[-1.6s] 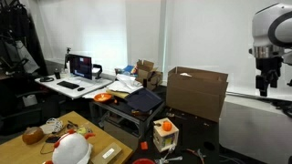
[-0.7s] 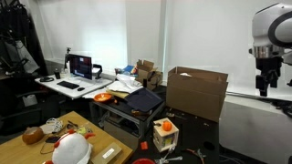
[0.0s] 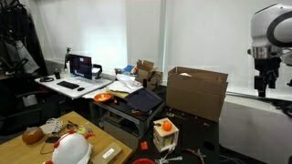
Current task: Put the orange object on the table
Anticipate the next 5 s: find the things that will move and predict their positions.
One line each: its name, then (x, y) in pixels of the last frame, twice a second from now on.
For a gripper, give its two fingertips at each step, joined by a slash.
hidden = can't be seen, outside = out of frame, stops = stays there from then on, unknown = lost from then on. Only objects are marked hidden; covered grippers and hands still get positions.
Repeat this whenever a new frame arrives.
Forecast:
gripper: (270, 88)/(261, 96) (247, 99)/(238, 105) (221, 106)/(211, 109) (194, 110)/(182, 112) (170, 112)/(158, 114) (160, 113)/(148, 117) (160, 109)/(149, 112) (165, 107)/(154, 110) (169, 111)/(159, 115) (175, 115)/(165, 119) (177, 118)/(167, 123)

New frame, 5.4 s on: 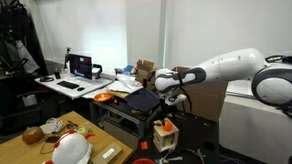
small orange pumpkin toy: (167, 126) (167, 126) (167, 126) (166, 125) (166, 124) (167, 124) (168, 122) (168, 119) (169, 120) (179, 125) (192, 139)
gripper: (174, 120)/(164, 125) (174, 124)/(164, 129) (170, 125)/(160, 130) (168, 123)/(159, 128) (168, 122)/(159, 127) (171, 123)/(161, 128) (172, 123)/(166, 126) (169, 120)/(166, 122) (169, 121)/(166, 122) (180, 126)/(177, 127) (194, 140)/(191, 141)

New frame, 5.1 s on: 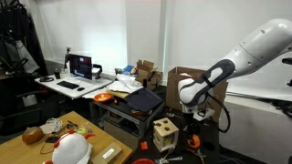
small orange pumpkin toy: (194, 142) (210, 160) (213, 162) hidden hidden hidden hidden hidden hidden hidden hidden
gripper: (195, 143)/(192, 144) outside outside outside outside outside outside outside outside outside outside

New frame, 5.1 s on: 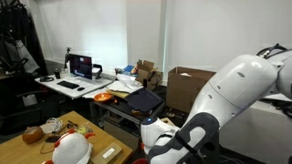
gripper: outside outside outside outside outside outside outside outside outside outside (180, 146)/(172, 153)

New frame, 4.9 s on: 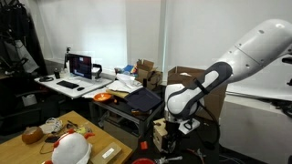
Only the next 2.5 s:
gripper: (177, 150)/(168, 157) (187, 138)/(181, 143) (199, 121)/(193, 125) (208, 112)/(198, 113) (214, 114)/(203, 115) (215, 115)/(203, 116)

